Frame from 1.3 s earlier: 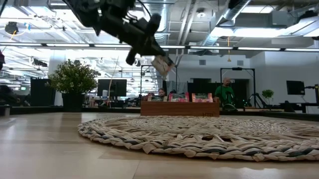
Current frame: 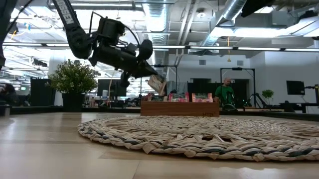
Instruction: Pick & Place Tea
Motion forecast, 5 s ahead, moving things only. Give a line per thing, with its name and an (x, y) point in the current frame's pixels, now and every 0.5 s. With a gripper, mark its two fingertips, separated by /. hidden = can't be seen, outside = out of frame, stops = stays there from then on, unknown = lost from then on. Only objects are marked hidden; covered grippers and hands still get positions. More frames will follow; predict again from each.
beige tea packet: (158, 85) (158, 89) (159, 93) (160, 97) (158, 101) stops
robot's left gripper: (157, 72)/(157, 72) (158, 82)/(158, 82) (157, 88)/(157, 88) (159, 86)/(159, 86) (158, 89)/(158, 89) (158, 89)/(158, 89) (157, 87)/(161, 86) (157, 56)/(161, 52) (129, 50)/(132, 43) (114, 68)/(118, 62) (111, 73)/(114, 68)
robot's right gripper: (243, 13)/(242, 17) (242, 11)/(241, 15) (242, 11)/(241, 15) (241, 10)/(240, 15) (241, 10)/(240, 15) (241, 10)/(240, 15) (241, 10)/(240, 15) (249, 10)/(247, 15) outside outside outside

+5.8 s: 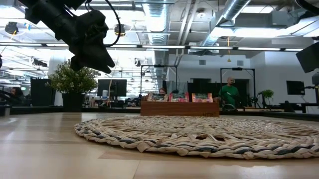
beige tea packet: hidden hidden hidden (190, 33) (167, 15) (167, 15) (167, 16) (167, 16) (164, 38) (161, 60) (159, 79)
robot's left gripper: (112, 71)/(115, 66) (111, 69)/(113, 63) (134, 18)/(133, 5) (137, 1)/outside (141, 15)/(142, 1) (158, 10)/outside (164, 17)/(168, 5) (165, 14)/(165, 14) (162, 24)/(162, 24) (156, 40)/(156, 40) (161, 72)/(161, 72)
robot's right gripper: outside outside (312, 48)/(312, 48) (195, 34)/(195, 34) (171, 16)/(171, 16) (172, 17)/(172, 17) (172, 17)/(172, 17) (172, 17)/(172, 17) (183, 23)/(182, 24) (230, 14)/(229, 14) outside

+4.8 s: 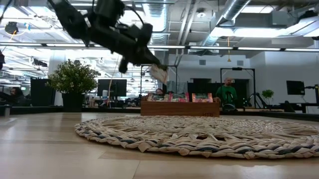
beige tea packet: (159, 74) (158, 88) (158, 94) (158, 98) (158, 99) (157, 99) stops
robot's left gripper: (158, 60)/(158, 60) (158, 76)/(158, 76) (159, 85)/(159, 85) (159, 86)/(159, 86) (157, 87)/(158, 87) (157, 87)/(158, 87) (154, 82)/(159, 81) (159, 78)/(163, 75) (161, 81)/(164, 82) (158, 88)/(161, 91) (156, 84)/(159, 88)

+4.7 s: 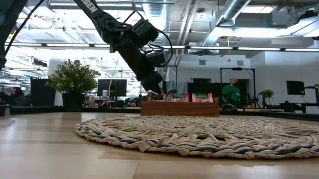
robot's left gripper: (158, 89)/(161, 92) (153, 69)/(156, 73) (131, 37)/(134, 32) (116, 0)/outside (107, 13)/(106, 2) (100, 15)/(99, 4) (100, 16)/(100, 6) (90, 25)/(88, 15) (80, 41)/(78, 32) (82, 49)/(82, 42) (81, 56)/(82, 49)
robot's right gripper: outside outside outside outside outside outside outside/(255, 5) (267, 3)/(264, 9) (267, 16)/(264, 22) (262, 24)/(259, 30) (265, 38)/(262, 43)

